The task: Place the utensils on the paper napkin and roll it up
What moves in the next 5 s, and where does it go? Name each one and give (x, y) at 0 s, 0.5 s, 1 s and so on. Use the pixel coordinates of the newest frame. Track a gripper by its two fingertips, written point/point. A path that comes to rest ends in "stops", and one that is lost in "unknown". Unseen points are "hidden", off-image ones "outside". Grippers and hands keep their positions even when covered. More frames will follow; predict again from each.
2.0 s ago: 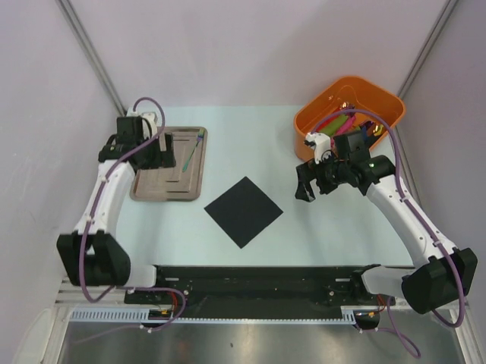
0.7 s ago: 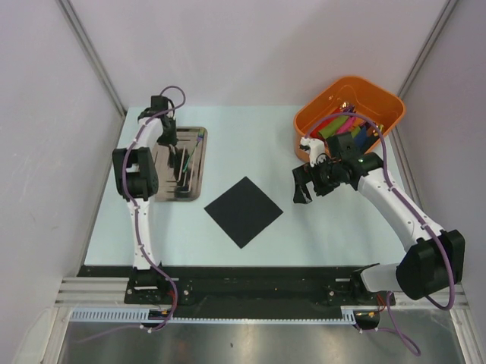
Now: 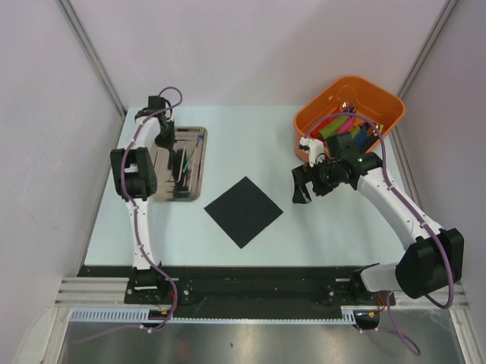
silver table knife: (157, 158) (169, 166) (180, 175) (195, 185) (224, 201) (245, 212) (242, 196) (237, 155) (229, 143) (219, 151) (218, 159)
robot's left gripper: (171, 149)/(171, 149) (164, 145)/(164, 145) (187, 165)/(187, 165) (220, 205)/(220, 205) (232, 222)/(232, 222) (235, 224)/(235, 224) (228, 194)/(228, 224) (200, 156)/(218, 167) (213, 154)/(220, 155) (214, 149)/(218, 149) (217, 148)/(217, 148)
robot's right gripper: (294, 201)/(312, 190) (292, 198)/(310, 188) (290, 187)/(305, 180) (267, 202)/(277, 198) (244, 232)/(252, 227) (242, 231)/(244, 230) (242, 217)/(242, 217) (250, 172)/(250, 172) (238, 166)/(238, 166) (228, 177)/(228, 177) (229, 179)/(230, 180)

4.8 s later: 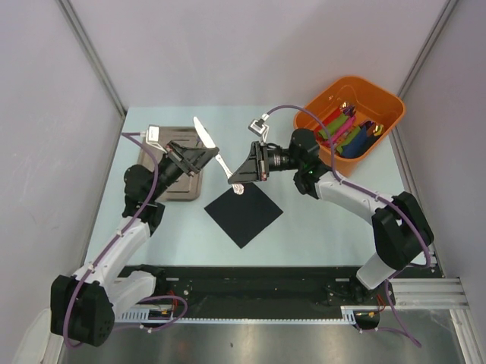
silver table knife: (218, 155) (219, 162) (236, 182) (239, 181) (239, 180) (240, 184) (243, 191) (244, 195) (246, 197) stops
robot's left gripper: (215, 148)/(217, 147) (220, 156)/(220, 156) (237, 176)/(237, 176) (240, 174)/(240, 174) (240, 173)/(240, 173) (229, 177)/(241, 168) (195, 174)/(212, 165) (192, 180)/(210, 171) (193, 185)/(211, 176) stops
robot's right gripper: (228, 180)/(228, 180) (240, 158)/(246, 159) (240, 181)/(251, 177) (239, 189)/(247, 186) (241, 188)/(242, 188) (245, 186)/(245, 186) (246, 197)/(246, 197) (248, 200)/(248, 200) (249, 201)/(249, 201) stops

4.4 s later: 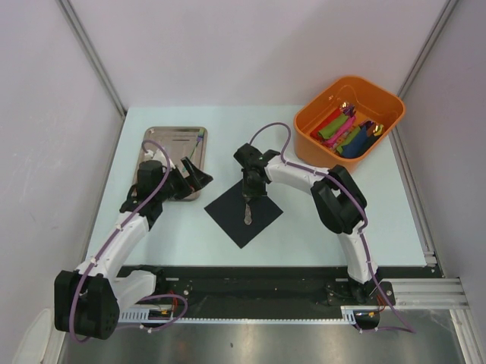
iridescent fork: (194, 150) (194, 150) (194, 150) (194, 150) (194, 150) (193, 150) (196, 153) (205, 161) (227, 178) (241, 194) (242, 197)
robot's left gripper: (193, 187)/(210, 178) (192, 187)/(210, 178) (176, 169)/(197, 164) (181, 138)/(192, 140) (186, 148)/(194, 150) (192, 149)/(196, 151) (194, 146)/(194, 146) (190, 133)/(190, 133) (230, 180)/(230, 180) (243, 192)/(243, 192) (244, 195)/(244, 195)
robot's right gripper: (250, 201)/(250, 201) (247, 201)/(251, 202) (240, 192)/(257, 193) (243, 169)/(265, 167) (251, 172)/(272, 171) (250, 175)/(270, 174) (253, 171)/(273, 172) (257, 169)/(276, 169) (260, 178)/(280, 179) (262, 174)/(281, 175) (262, 174)/(281, 177)

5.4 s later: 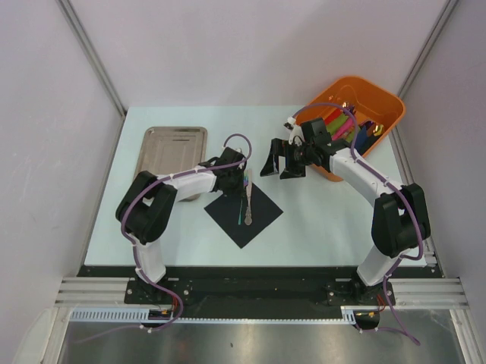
robot's left gripper: (243, 195)/(243, 195) (241, 194)/(246, 193) (222, 169)/(245, 175) (230, 232)/(229, 253) (236, 244)/(232, 252) (243, 242)/(241, 246) (241, 246)/(241, 246) (245, 240)/(245, 240) (248, 217)/(248, 217) (248, 208)/(248, 208) (249, 204)/(249, 204)
robot's right gripper: (262, 174)/(280, 177) (261, 174)/(280, 177) (261, 180)/(277, 180) (255, 194)/(271, 192) (256, 195)/(272, 195) (257, 193)/(271, 195) (257, 192)/(272, 194) (257, 193)/(272, 195) (257, 194)/(272, 196) (259, 202)/(269, 204) (257, 211)/(261, 212)

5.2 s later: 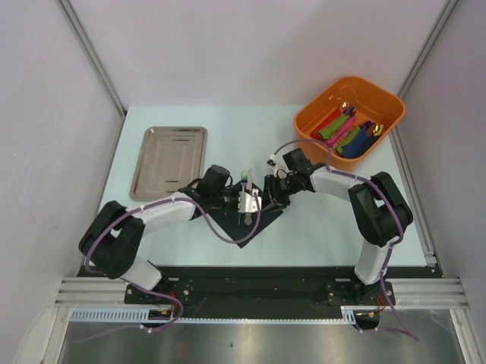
robot's left gripper: (246, 201)/(245, 206) (239, 240)/(234, 250) (243, 243)/(240, 249) (243, 244)/(243, 244) (247, 234)/(247, 234) (248, 234)/(243, 244) (243, 242)/(239, 249) (244, 243)/(243, 244) (245, 233)/(245, 233) (247, 218)/(247, 218) (247, 211)/(247, 211)

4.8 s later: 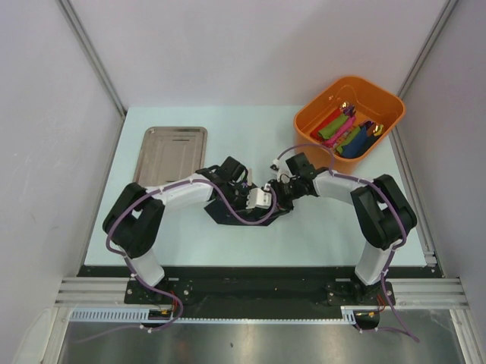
robot's left gripper: (247, 214)/(247, 214) (247, 208)/(247, 208) (247, 205)/(247, 208) (240, 194)/(243, 201) (249, 207)/(251, 209) stops
robot's right gripper: (260, 216)/(264, 217) (258, 220)/(261, 221) (258, 222)/(259, 222) (259, 221)/(260, 222) (259, 221)/(261, 221) (259, 220)/(263, 221) (266, 210)/(282, 211) (269, 210)/(283, 210) (264, 208)/(274, 210) (261, 210)/(263, 210) (255, 207)/(255, 207)

